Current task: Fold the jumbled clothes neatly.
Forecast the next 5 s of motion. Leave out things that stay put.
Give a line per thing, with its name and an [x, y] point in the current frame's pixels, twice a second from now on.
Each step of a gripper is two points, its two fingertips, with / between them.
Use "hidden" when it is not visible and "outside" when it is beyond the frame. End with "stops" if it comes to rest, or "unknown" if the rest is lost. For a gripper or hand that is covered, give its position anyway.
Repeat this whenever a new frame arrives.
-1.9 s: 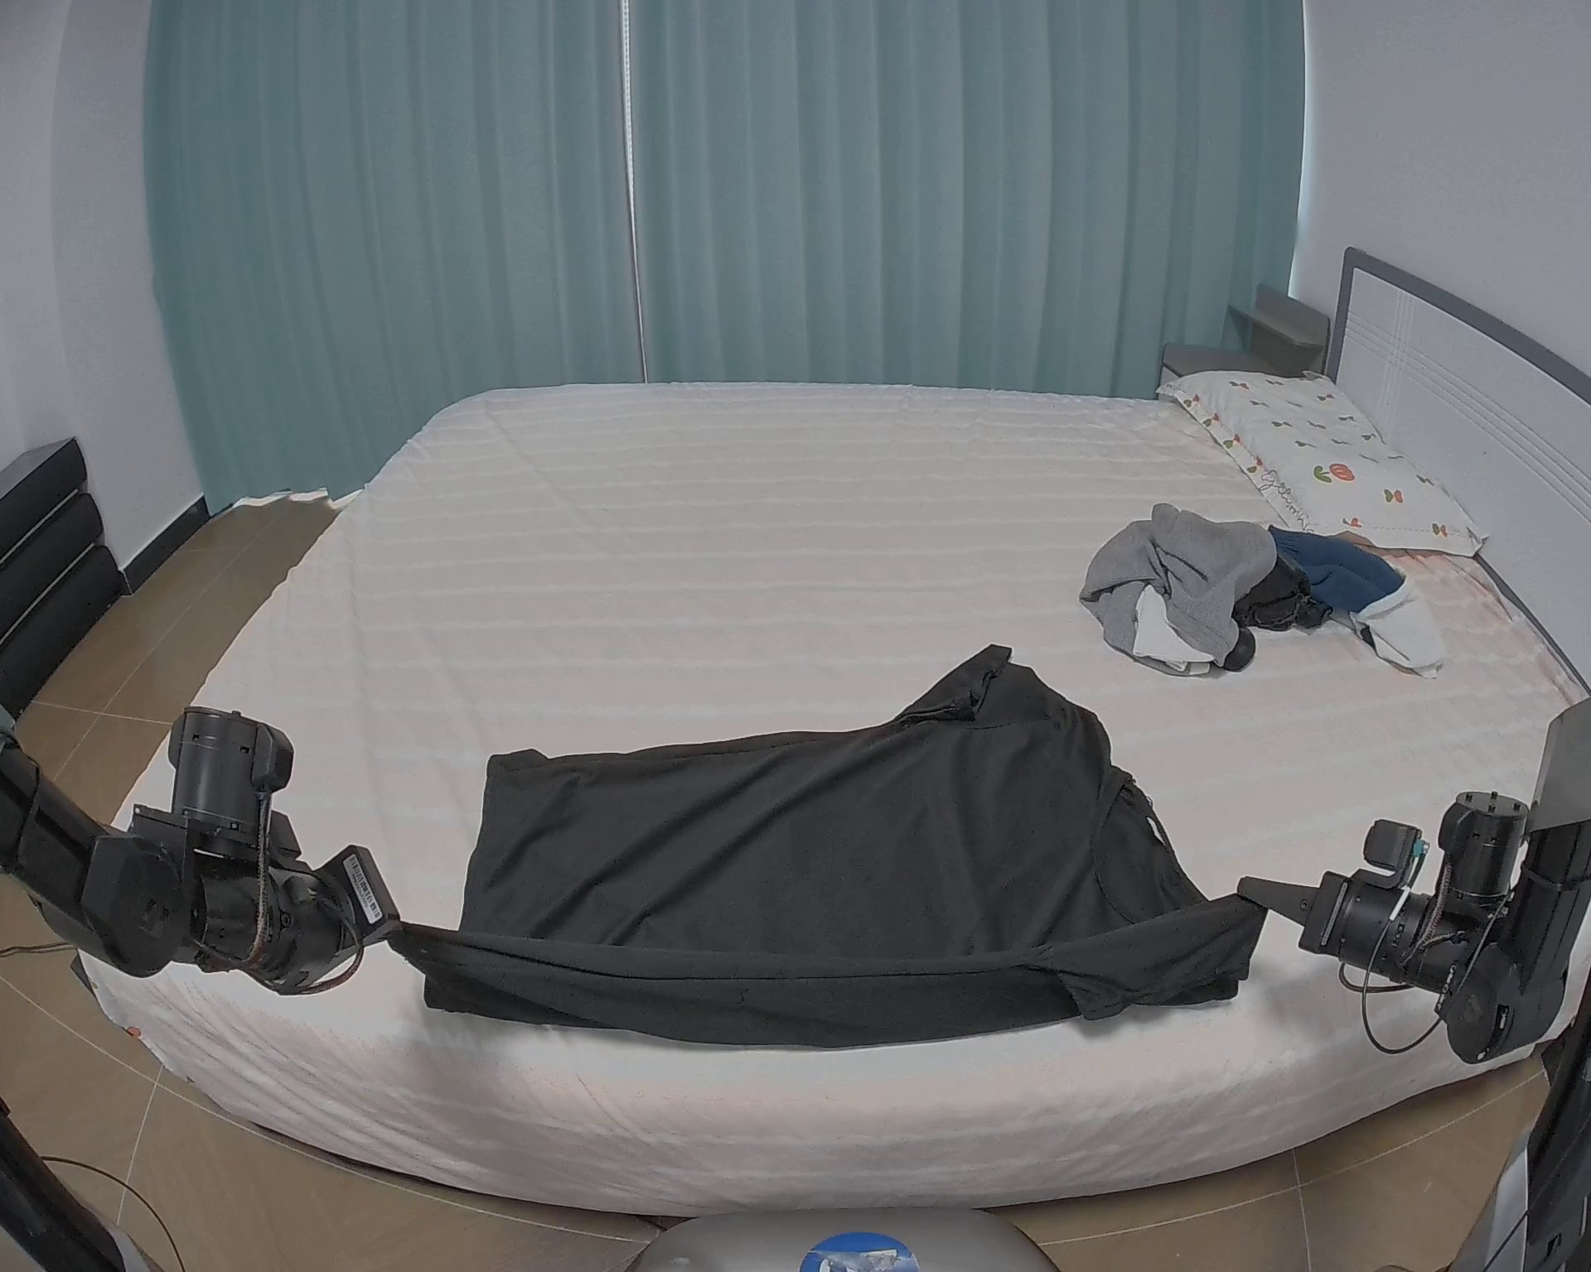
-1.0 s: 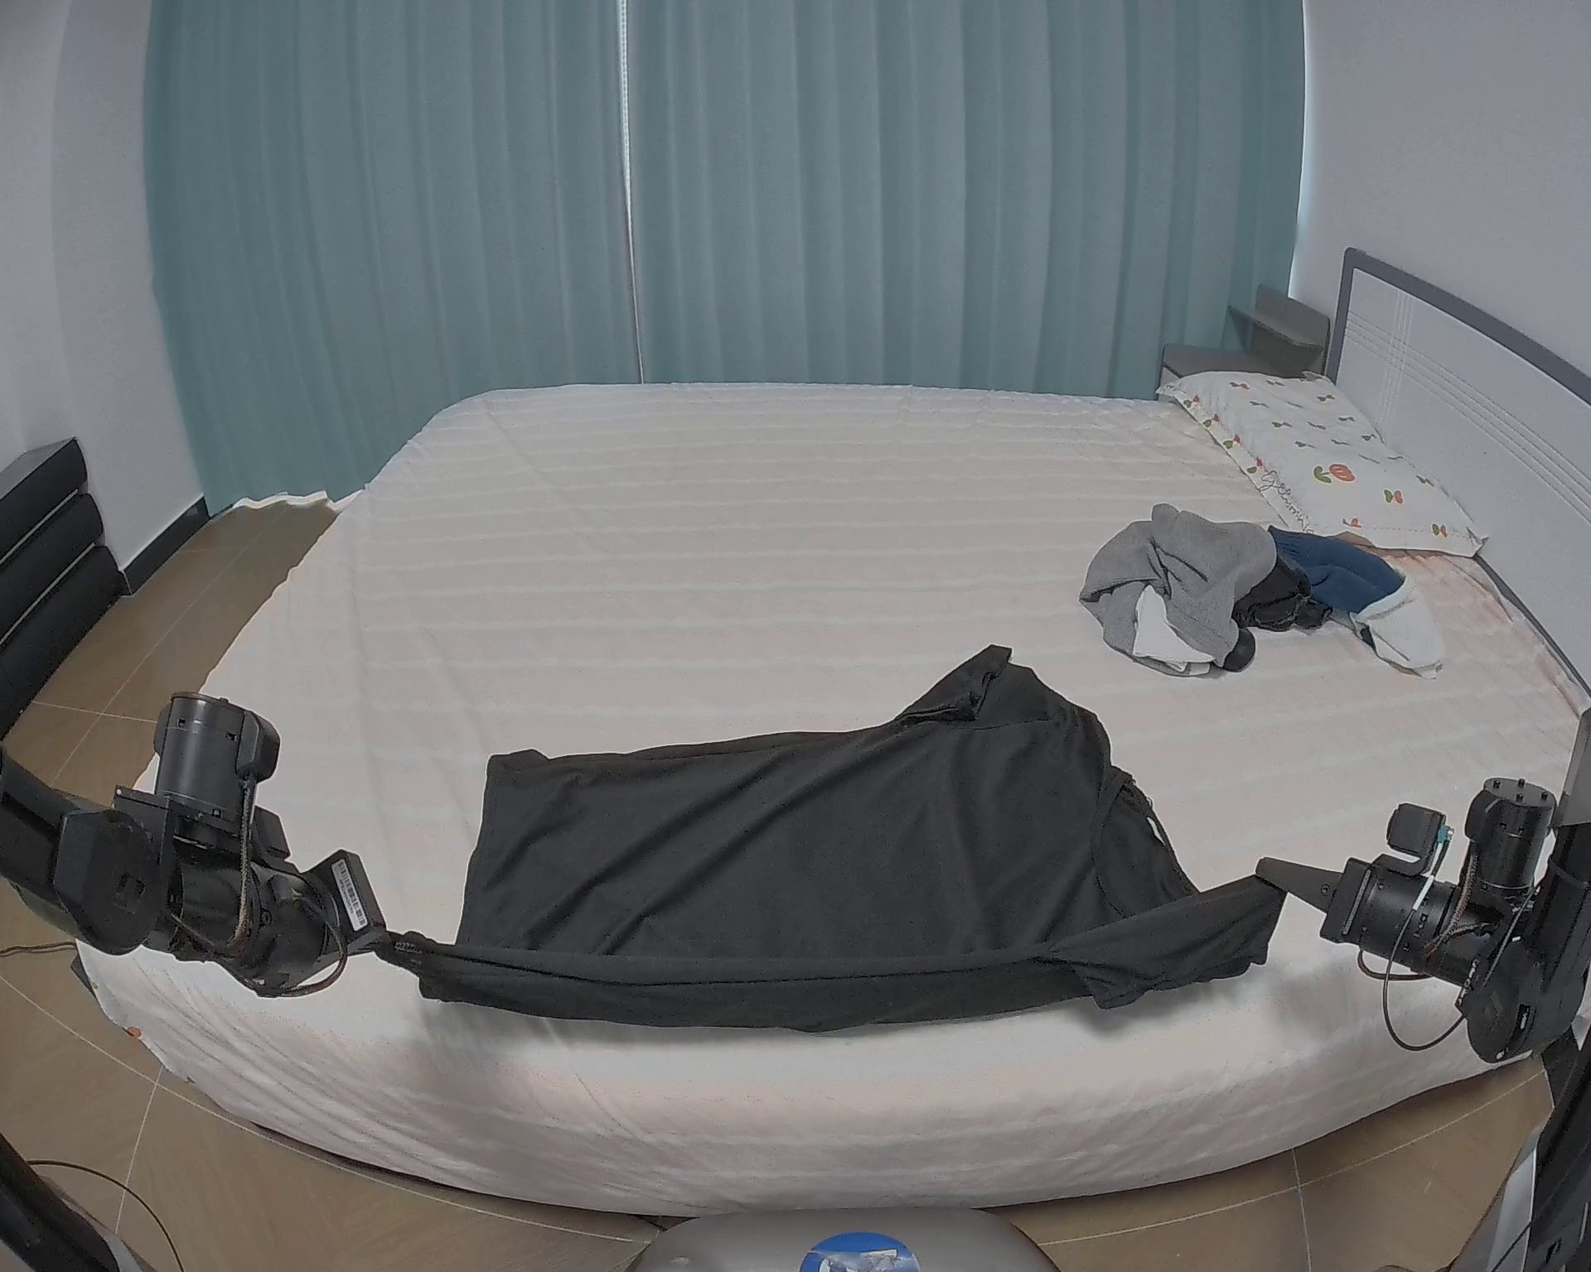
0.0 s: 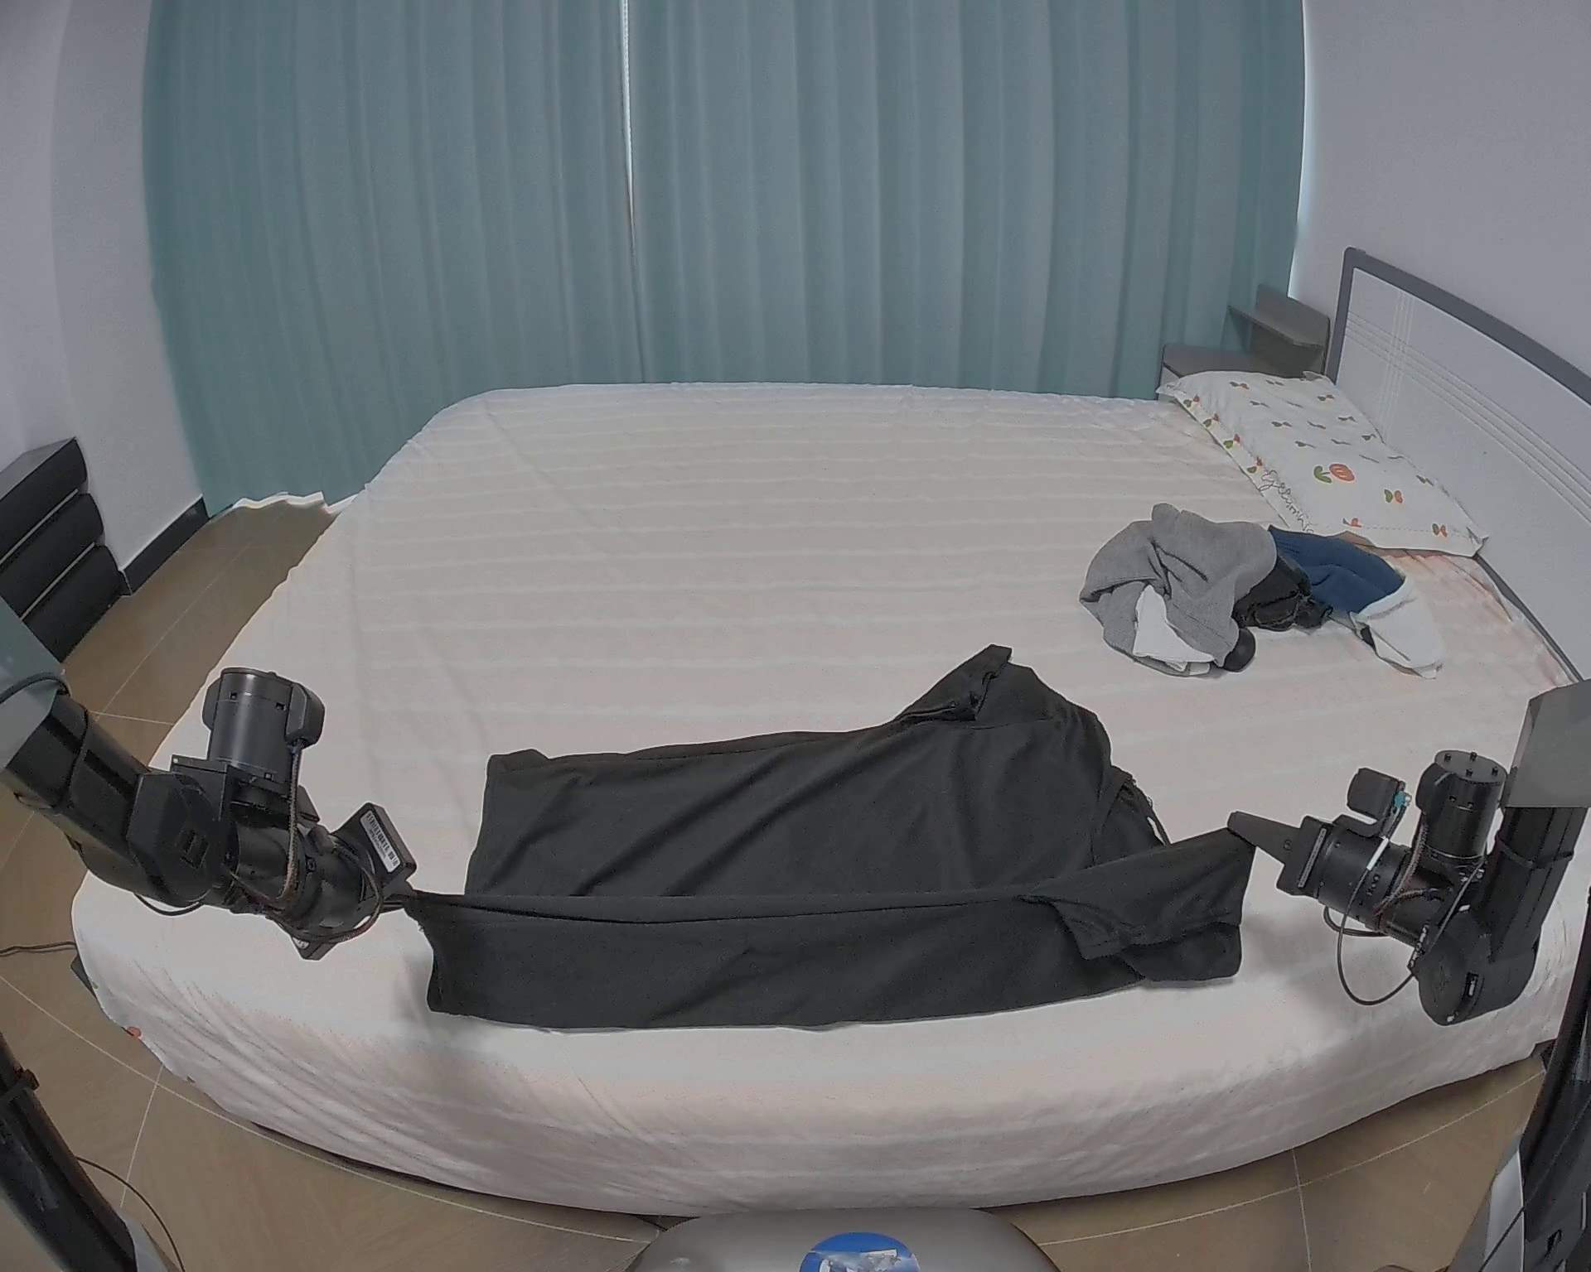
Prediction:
black T-shirt: [848, 865] [845, 865] [845, 865] [845, 867] [845, 867] [845, 867] [845, 887] [845, 912] [845, 932] stops
robot's left gripper: [404, 900]/[409, 896] [431, 875]/[434, 870] [446, 874]/[450, 869] [451, 878]/[455, 874] [454, 886]/[457, 881] [435, 919]/[482, 859] [405, 928]/[456, 838] [396, 911]/[442, 817] [408, 868]/[455, 773] [448, 786]/[509, 718] [469, 804]/[524, 744]
robot's right gripper: [1239, 809]/[1242, 810] [1207, 798]/[1209, 798] [1189, 808]/[1192, 808] [1180, 816]/[1183, 817] [1171, 817]/[1174, 818] [1145, 817]/[1187, 830] [1159, 784]/[1208, 820] [1163, 785]/[1211, 822] [1157, 792]/[1206, 829] [1150, 802]/[1199, 838] [1143, 808]/[1193, 845]

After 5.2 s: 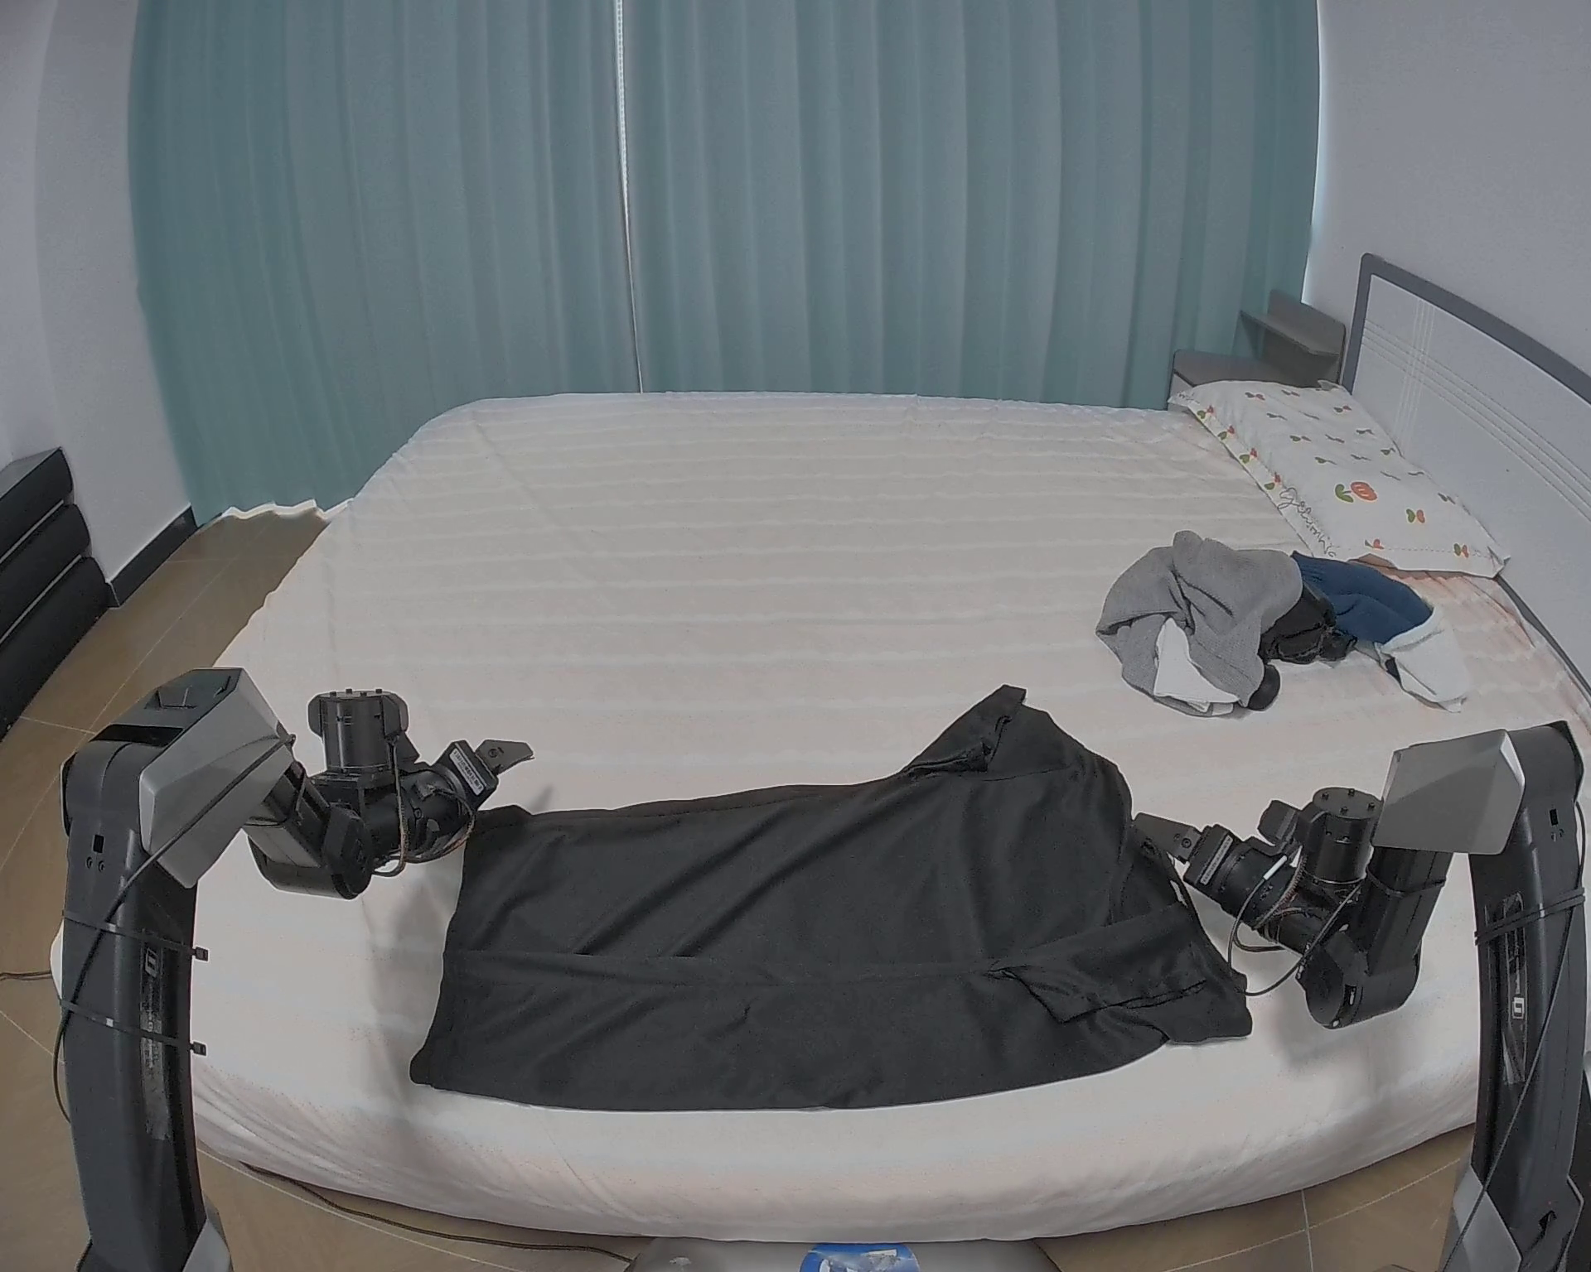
black T-shirt: [845, 932] [844, 931] [840, 929] [840, 929] [840, 929] [840, 929] [840, 928] [837, 923] [831, 913] [828, 906] [825, 898]
robot's left gripper: [471, 814]/[526, 754] [484, 796]/[488, 792] [464, 788]/[467, 785] [463, 788]/[466, 784] [461, 786]/[464, 782] [462, 787]/[465, 783] [462, 787]/[465, 783] [455, 774]/[458, 770] [438, 749]/[441, 745] [429, 740]/[432, 736] [413, 727]/[416, 723]
robot's right gripper: [1143, 809]/[1192, 845] [1144, 807]/[1194, 843] [1145, 790]/[1195, 827] [1110, 734]/[1169, 773] [1059, 679]/[1124, 711] [1043, 698]/[1109, 729] [1081, 732]/[1086, 735] [1107, 715]/[1111, 717] [1117, 683]/[1120, 685] [1115, 678]/[1119, 680] [1125, 670]/[1128, 672]

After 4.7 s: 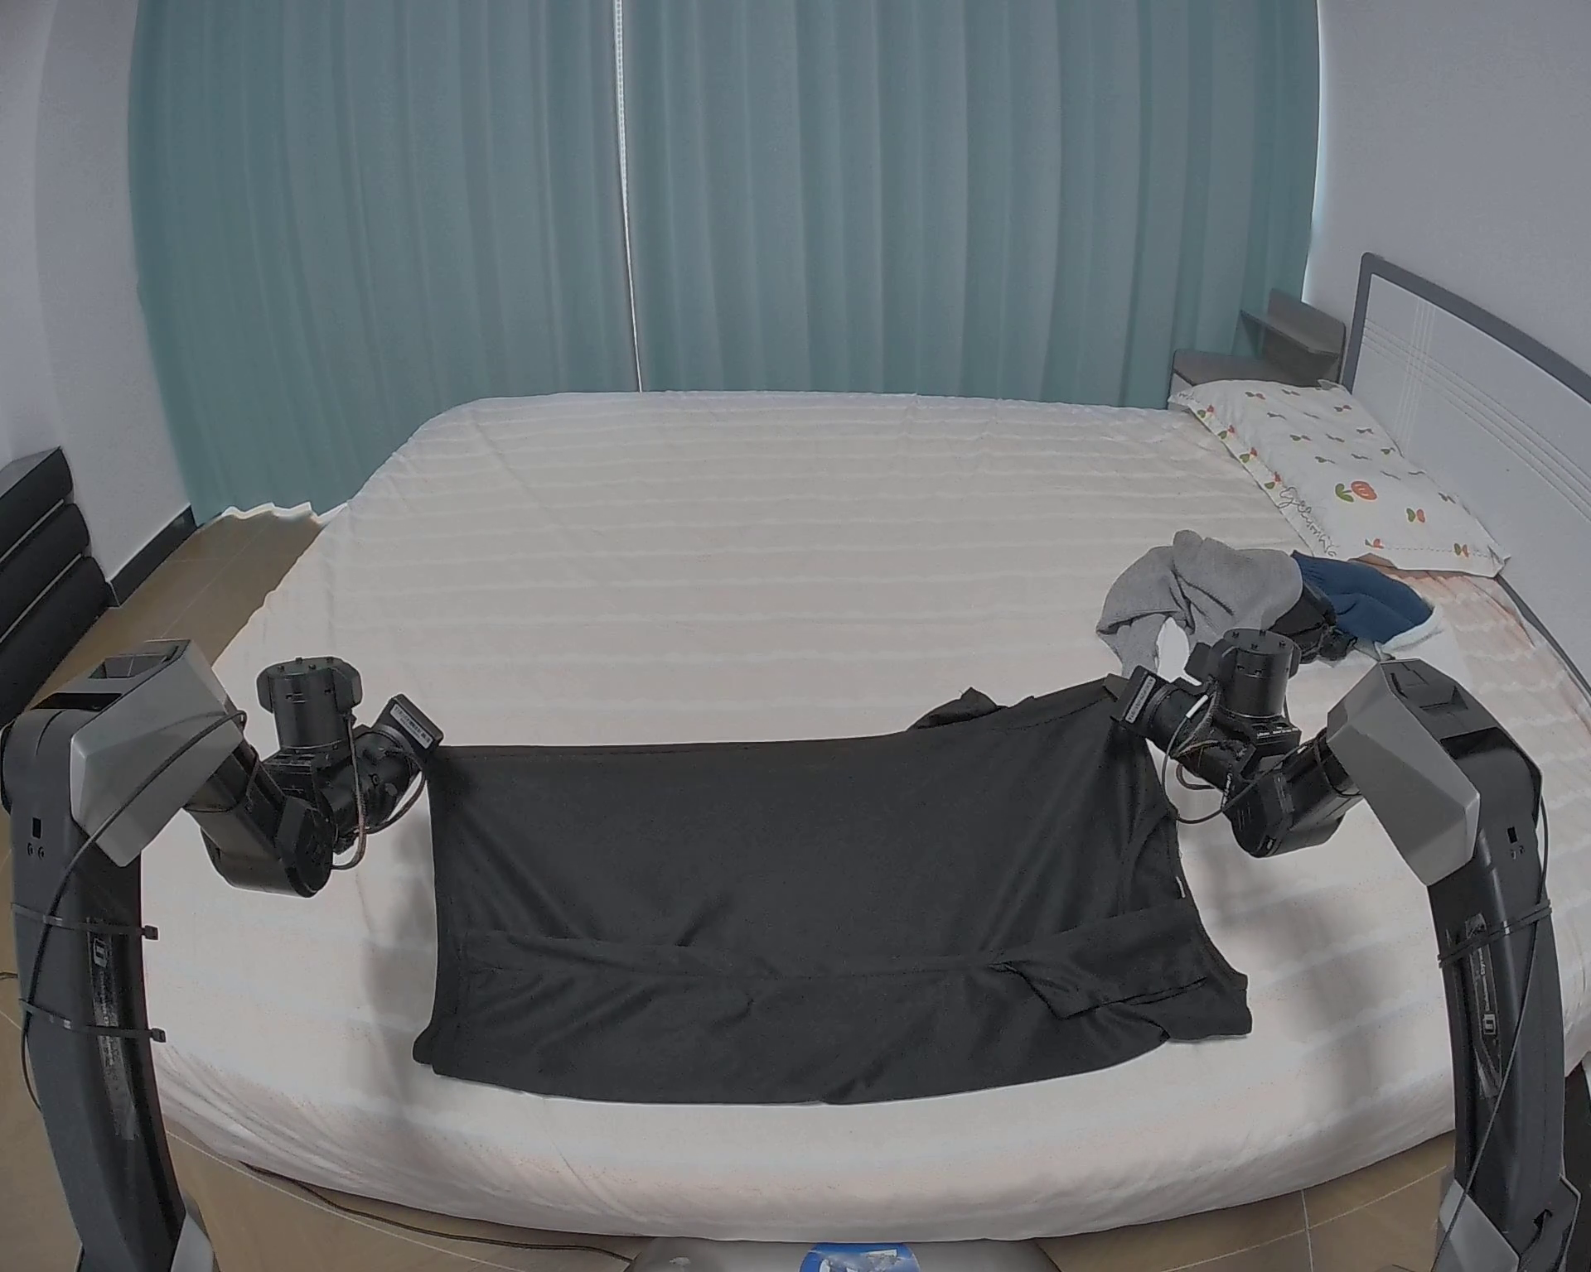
black T-shirt: [828, 904] [823, 894] [820, 892] [819, 889] [823, 887] [823, 895] [830, 921] [839, 936] [834, 918] [830, 901] [845, 935]
robot's left gripper: [426, 737]/[429, 733] [412, 728]/[415, 724] [410, 719]/[413, 715] [412, 724]/[415, 720] [412, 729]/[415, 725] [410, 738]/[413, 734] [408, 769]/[412, 767] [412, 850]/[417, 850] [427, 766]/[431, 763] [432, 731]/[436, 728] [444, 811]/[448, 810]
robot's right gripper: [1119, 671]/[1123, 673] [1120, 666]/[1124, 669] [1131, 653]/[1135, 655] [1124, 686]/[1128, 688] [1135, 659]/[1138, 661] [1139, 677]/[1143, 678] [1147, 731]/[1151, 732] [1161, 804]/[1165, 804] [1167, 692]/[1171, 694] [1147, 700]/[1151, 701] [1161, 785]/[1165, 786]

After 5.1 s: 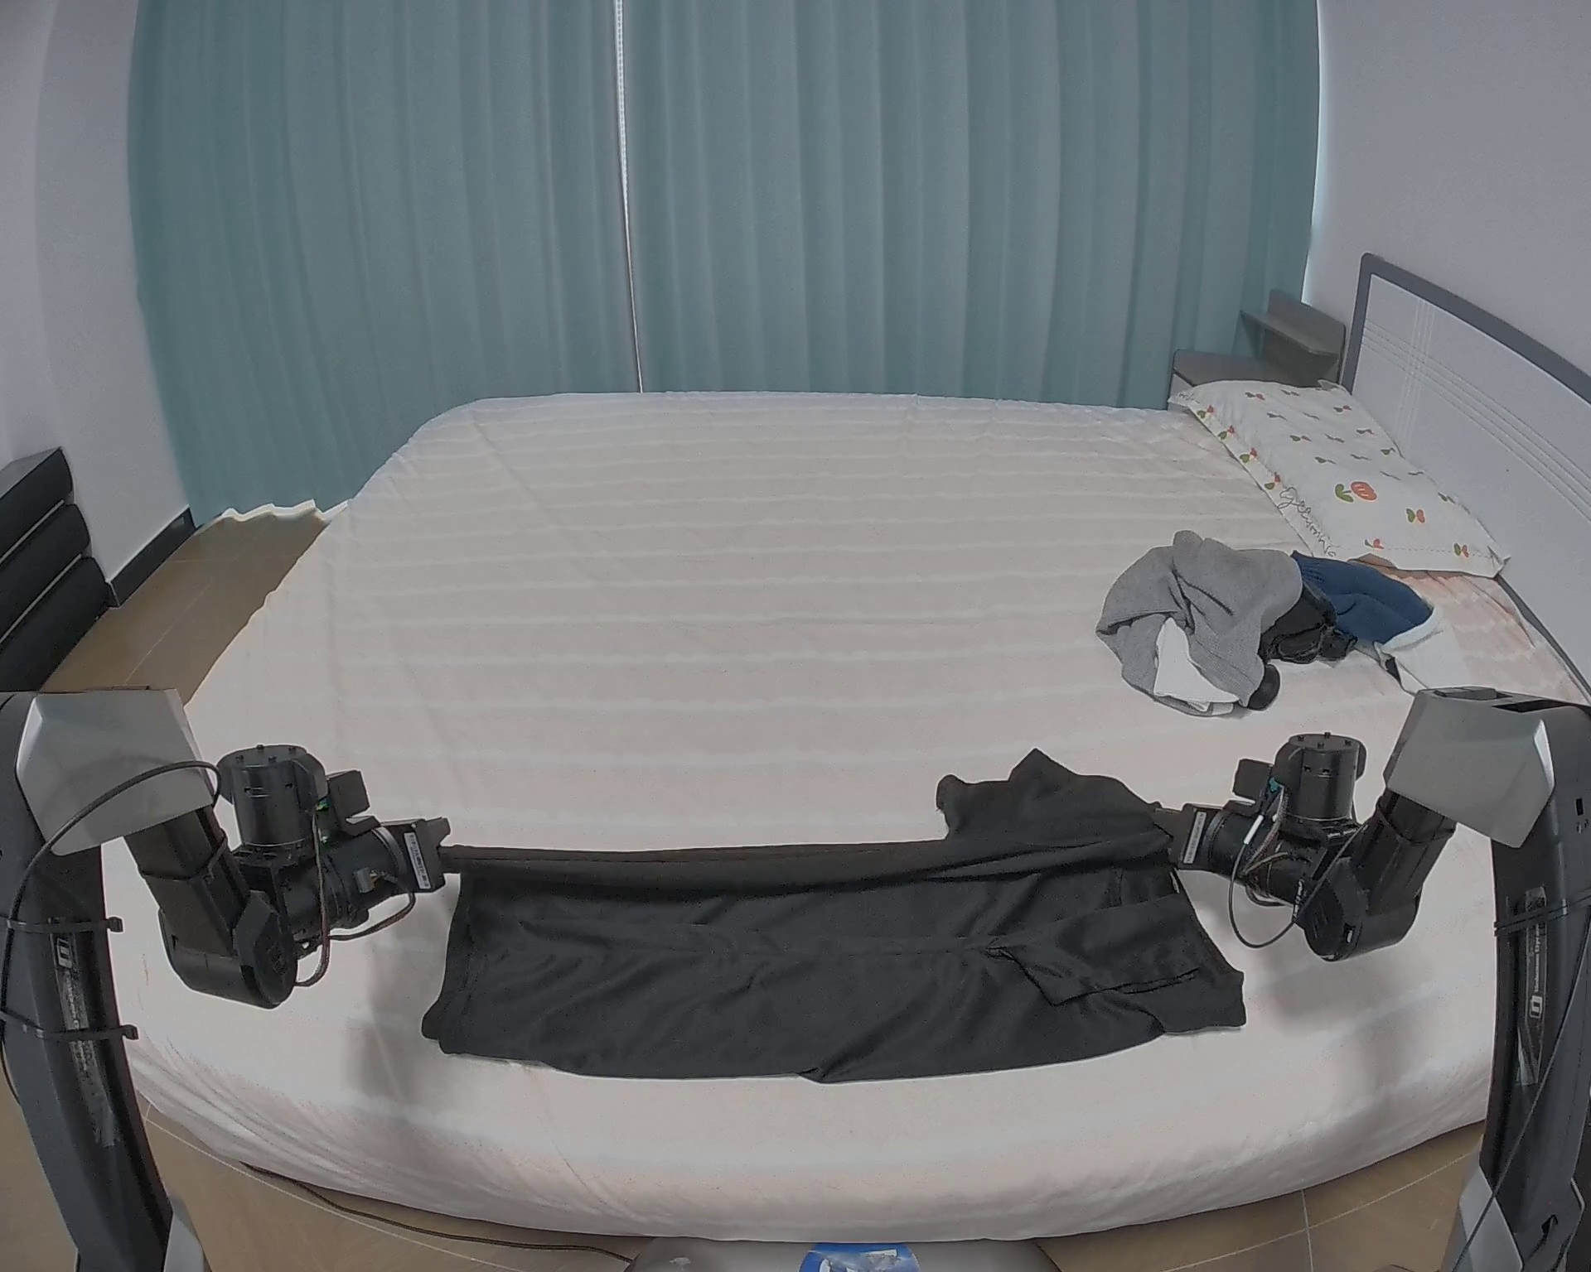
robot's left gripper: [439, 825]/[444, 824] [417, 870]/[422, 871] [390, 904]/[472, 928] [387, 866]/[465, 852] [435, 896]/[509, 850] [462, 901]/[467, 899] [435, 912]/[440, 909] [435, 955]/[497, 889] [463, 933]/[488, 907] [443, 859]/[446, 855] [441, 855]/[444, 850]
robot's right gripper: [1165, 802]/[1170, 803] [1174, 848]/[1178, 847] [1146, 854]/[1197, 853] [1150, 784]/[1205, 822] [1145, 773]/[1192, 825] [1134, 789]/[1183, 839] [1131, 799]/[1184, 854] [1130, 808]/[1181, 868] [1124, 806]/[1177, 866] stops

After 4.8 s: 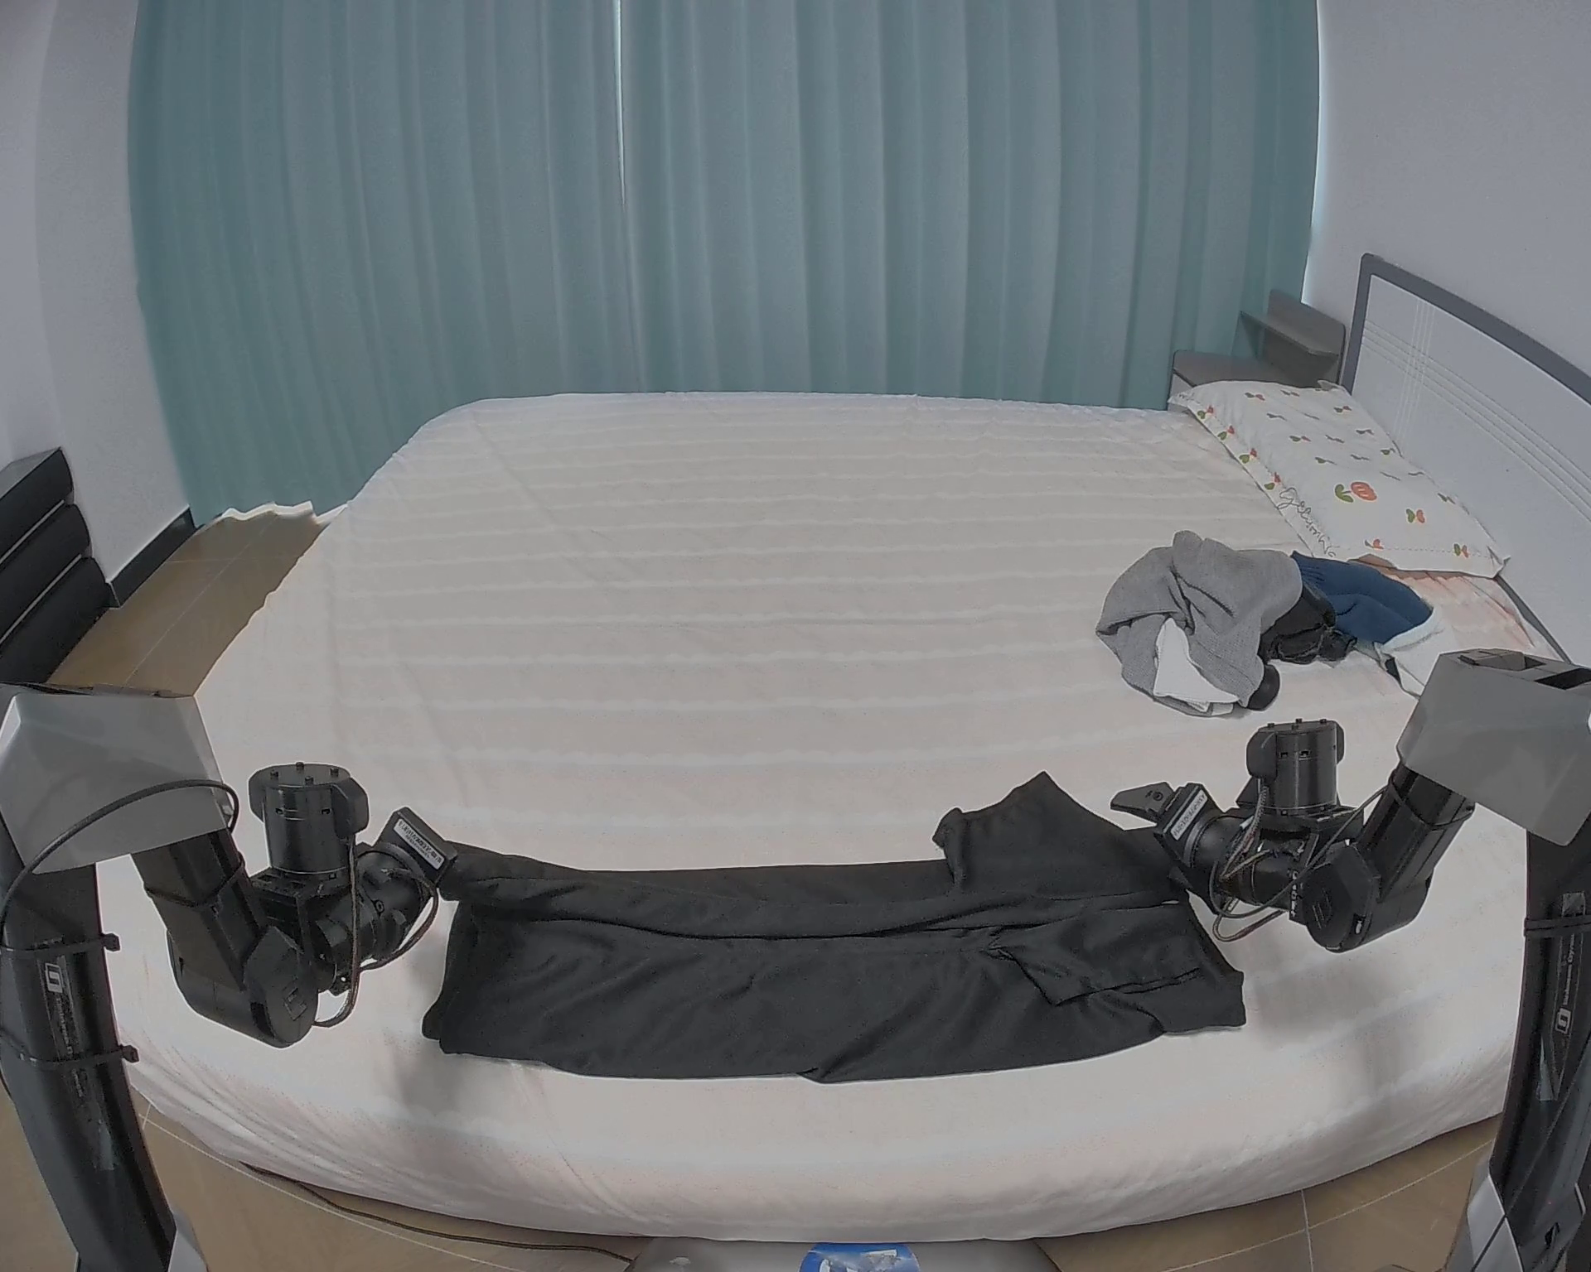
robot's right gripper: [1120, 792]/[1175, 862] [1116, 802]/[1172, 869] [1142, 835]/[1146, 840] [1147, 823]/[1150, 827] [1123, 796]/[1177, 861] [1140, 817]/[1156, 836] [1163, 808]/[1166, 812] [1176, 799]/[1179, 804] [1171, 805]/[1187, 829] [1145, 781]/[1199, 853] [1114, 828]/[1183, 873]

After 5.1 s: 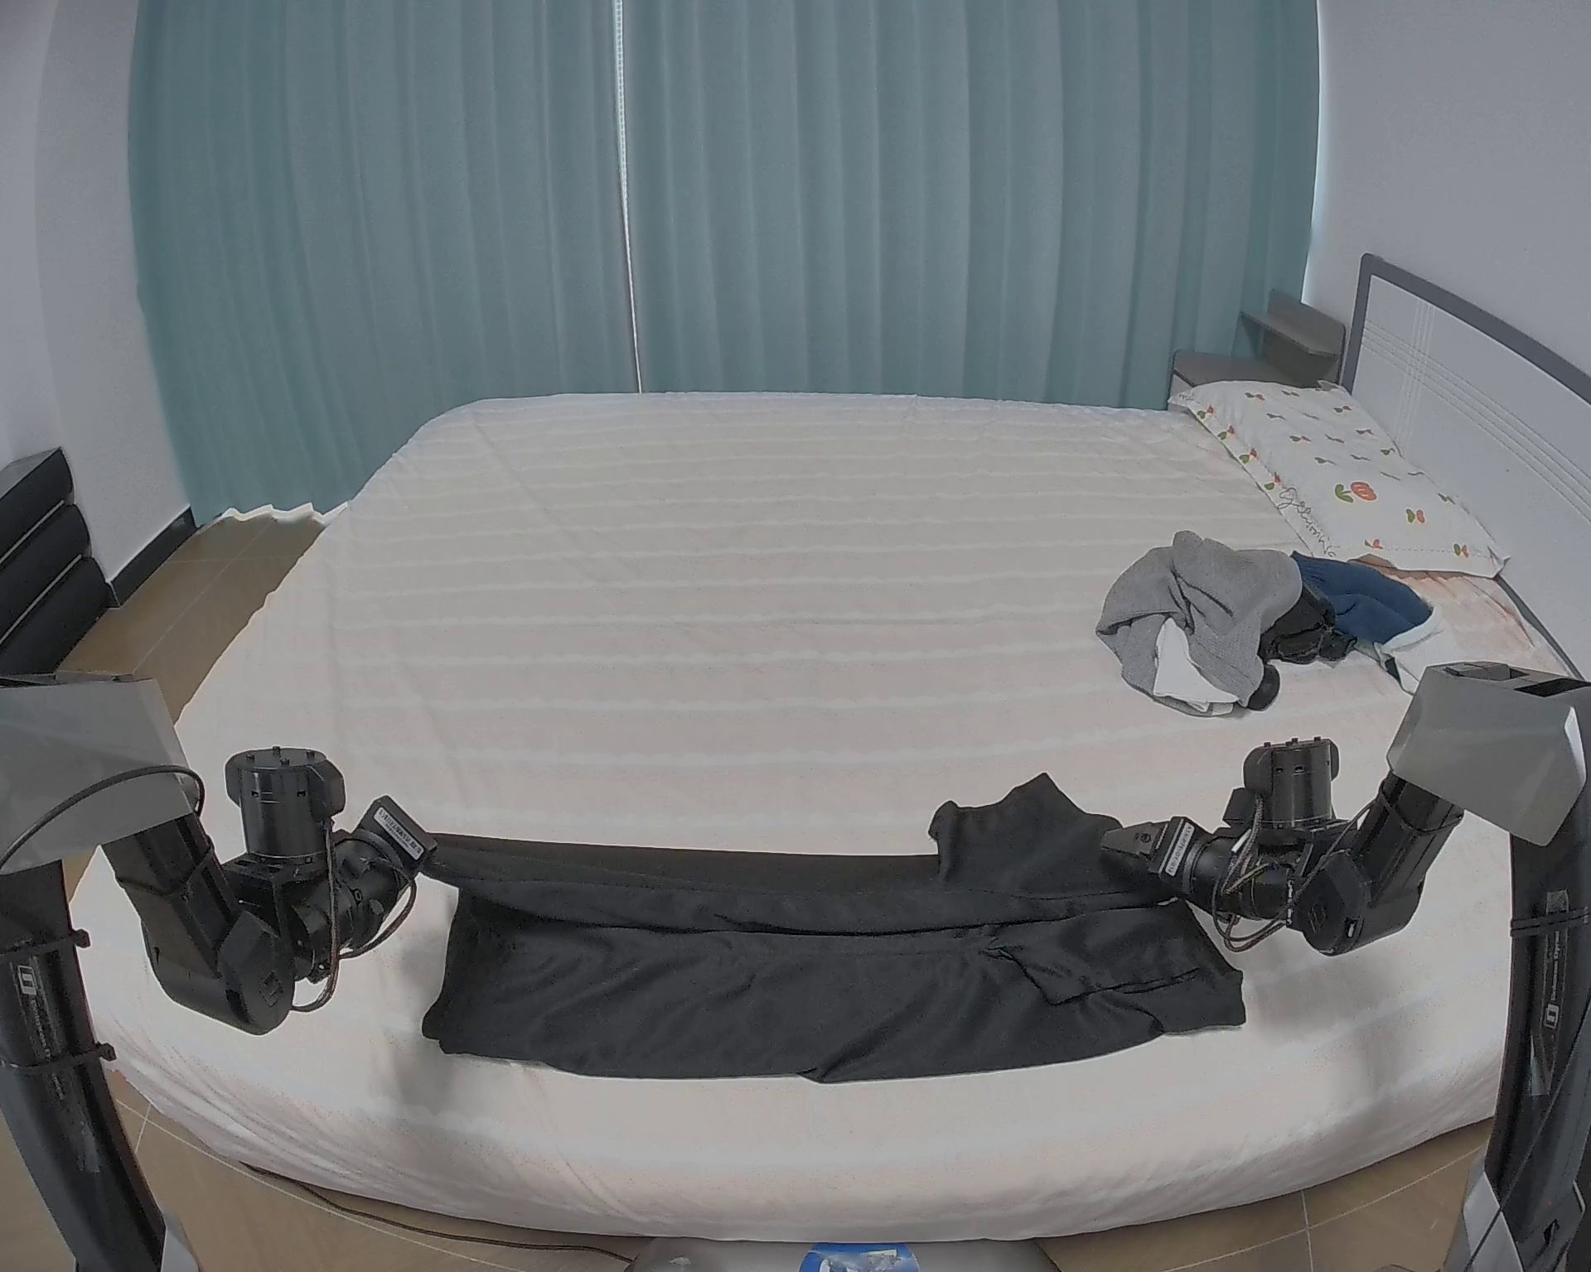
robot's left gripper: [417, 844]/[420, 840] [418, 847]/[421, 842] [418, 846]/[421, 842] [416, 844]/[419, 839] [418, 838]/[422, 834] [410, 784]/[412, 779] [407, 771]/[409, 766] stops
robot's right gripper: [1110, 830]/[1178, 875] [1144, 849]/[1148, 852] [1165, 831]/[1169, 835] [1167, 817]/[1172, 823] [1135, 752]/[1186, 825] [982, 796]/[1050, 874] [934, 812]/[1004, 891] [916, 810]/[988, 887] [952, 802]/[1029, 871] [1034, 792]/[1103, 865] [1087, 818]/[1091, 824]

